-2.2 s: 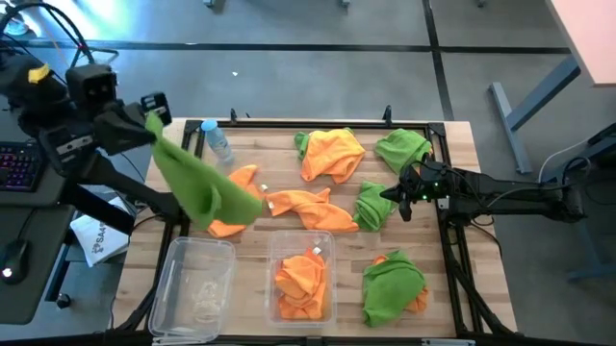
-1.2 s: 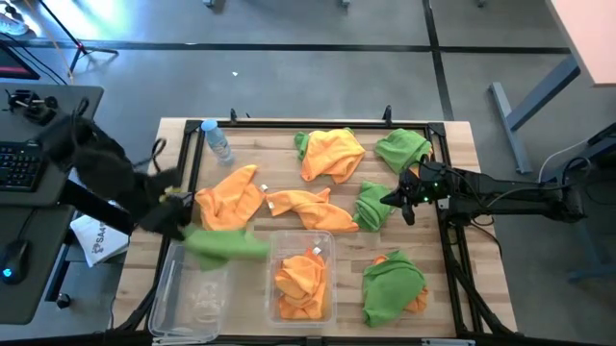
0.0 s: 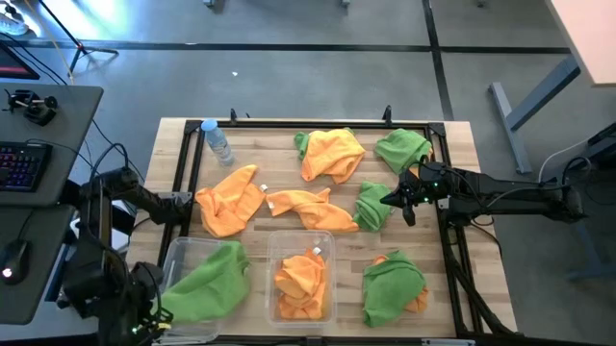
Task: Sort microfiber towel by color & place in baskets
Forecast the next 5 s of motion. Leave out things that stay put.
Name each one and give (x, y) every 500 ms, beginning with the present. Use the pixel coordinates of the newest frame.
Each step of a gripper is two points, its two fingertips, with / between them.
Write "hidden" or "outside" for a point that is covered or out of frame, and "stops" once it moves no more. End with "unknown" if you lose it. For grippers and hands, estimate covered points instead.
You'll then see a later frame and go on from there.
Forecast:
green microfiber towel: (209, 286) (194, 291) (183, 290) (178, 288) (173, 285) (186, 283) (198, 281) (203, 281) stops
robot's left gripper: (135, 317)/(135, 317) (91, 312)/(91, 312) (79, 291)/(79, 291) (84, 271)/(84, 271) (173, 259)/(173, 259) (188, 266)/(188, 266) (194, 275)/(194, 275) (201, 293)/(201, 293) (203, 284)/(203, 285) (195, 282)/(195, 289) (205, 241)/(205, 245)
robot's right gripper: (380, 201)/(380, 201) (380, 200)/(380, 200) (379, 198)/(379, 198) (379, 196)/(379, 196) (379, 196)/(379, 196) (379, 196)/(379, 196) (379, 196)/(379, 196) (379, 196)/(379, 196) (379, 196)/(379, 196) (379, 195)/(379, 195) (376, 188)/(376, 188)

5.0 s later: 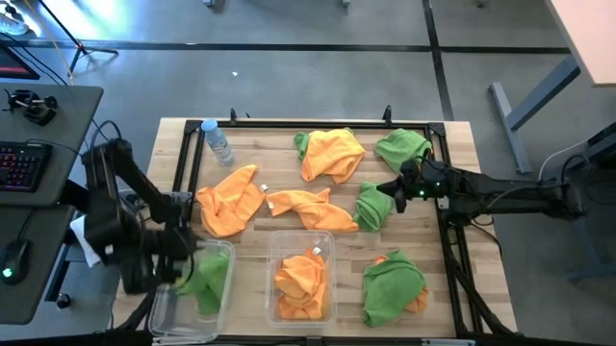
orange microfiber towel: (314, 210) (314, 210) (314, 210) (314, 209) (314, 209) (344, 185) (324, 195) (301, 230) (300, 267) (300, 283) (301, 284)
robot's left gripper: (205, 241)/(205, 245) (217, 197)/(217, 197) (228, 184)/(228, 184) (233, 179)/(233, 179) (237, 181)/(237, 181) (220, 173)/(220, 173) (214, 179)/(214, 179) (213, 188)/(213, 188) stops
robot's right gripper: (376, 188)/(376, 188) (362, 196)/(362, 196) (352, 200)/(353, 197) (342, 217)/(343, 208) (344, 213)/(344, 212) (359, 172)/(359, 172) (341, 169)/(341, 168) (322, 226)/(322, 226) (309, 256)/(309, 256) (295, 264)/(295, 264) (298, 271)/(298, 270)

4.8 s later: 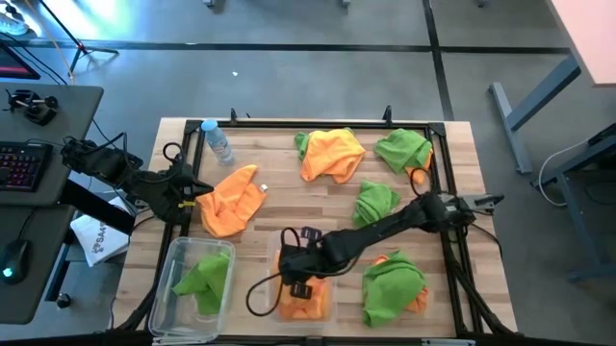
robot's left gripper: (214, 190)/(214, 190) (214, 189)/(214, 189) (214, 188)/(214, 188) (215, 189)/(215, 189) (216, 189)/(216, 189) (218, 185)/(218, 185) (224, 183)/(224, 183) (238, 183)/(238, 183) (241, 184)/(241, 184) stops
robot's right gripper: (295, 265)/(295, 265) (297, 274)/(298, 272) (295, 276)/(298, 268) (305, 257)/(306, 253) (338, 232)/(338, 232) (356, 215)/(356, 215) (383, 199)/(383, 199) (401, 175)/(401, 175) (421, 161)/(421, 161) (415, 159)/(424, 157) (414, 160)/(423, 158)

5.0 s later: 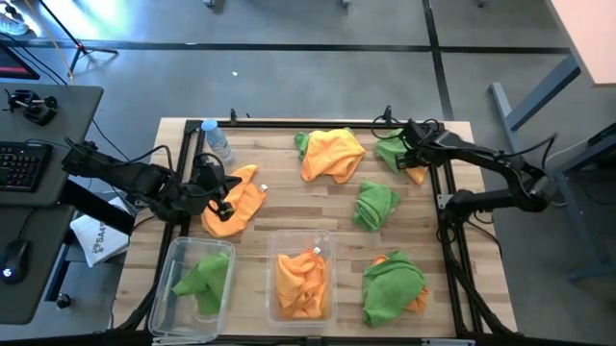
green microfiber towel: (399, 151) (405, 154) (410, 156) (400, 152) (387, 146) (368, 145) (338, 162) (325, 176) (329, 173) (329, 176) (315, 173)
orange microfiber towel: (413, 162) (422, 165) (430, 167) (426, 172) (419, 179) stops
robot's left gripper: (242, 179)/(242, 179) (242, 181)/(242, 181) (242, 181)/(242, 181) (243, 181)/(243, 181) (244, 181)/(244, 181) (255, 163)/(255, 163) (284, 140)/(286, 144) (314, 146)/(318, 155) (321, 151)/(324, 159) (330, 153)/(333, 162) (320, 160)/(320, 160)
robot's right gripper: (414, 160)/(423, 158) (423, 161)/(423, 161) (425, 126)/(425, 126) (424, 111)/(424, 111) (398, 124)/(398, 124) (378, 120)/(378, 120) (347, 133)/(347, 133) (328, 150)/(328, 150) (328, 142)/(328, 142) (317, 151)/(317, 151) (321, 149)/(321, 149)

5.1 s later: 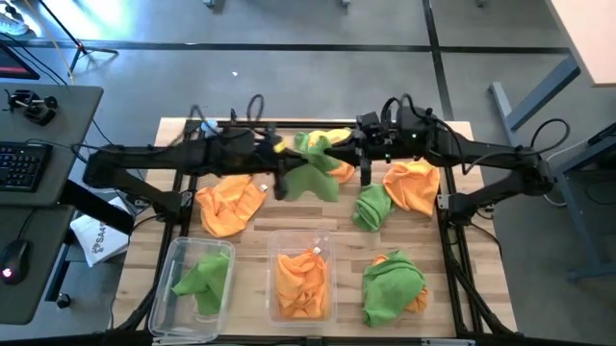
green microfiber towel: (312, 172) (256, 191) (236, 210) (223, 247) (209, 277) (205, 281) (202, 285) stops
robot's left gripper: (310, 158)/(310, 158) (248, 175)/(248, 175) (227, 206)/(227, 206) (215, 243)/(215, 243) (186, 276)/(186, 276) (197, 282)/(197, 282) (201, 298)/(201, 298) (209, 299)/(209, 299) (204, 292)/(204, 292) (204, 290)/(204, 290) (200, 279)/(200, 285)
robot's right gripper: (324, 151)/(324, 151) (345, 173)/(347, 169) (364, 191)/(364, 191) (373, 208)/(373, 208) stops

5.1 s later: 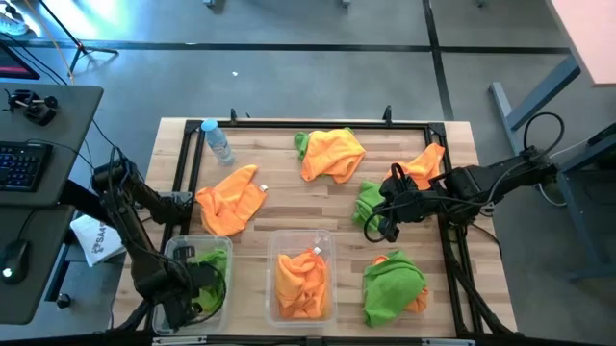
orange microfiber towel: (230, 203) (230, 203) (230, 203) (230, 203) (230, 203) (230, 203) (230, 203) (230, 203) (230, 204) (246, 192) (285, 161)
robot's left gripper: (196, 279)/(196, 286) (188, 268)/(188, 276) (207, 230)/(207, 231) (231, 207)/(231, 207) (255, 183)/(255, 183) (267, 168)/(267, 168) (257, 171)/(259, 173) (256, 188)/(259, 192) (254, 195)/(257, 200) (264, 186)/(264, 186) (266, 130)/(266, 130)
robot's right gripper: (372, 211)/(372, 211) (371, 205)/(371, 205) (370, 194)/(370, 194) (364, 187)/(364, 187) (343, 170)/(343, 170) (342, 164)/(342, 164) (343, 160)/(343, 160) (343, 161)/(343, 161) (343, 163)/(343, 163) (343, 163)/(343, 163) (329, 152)/(329, 152)

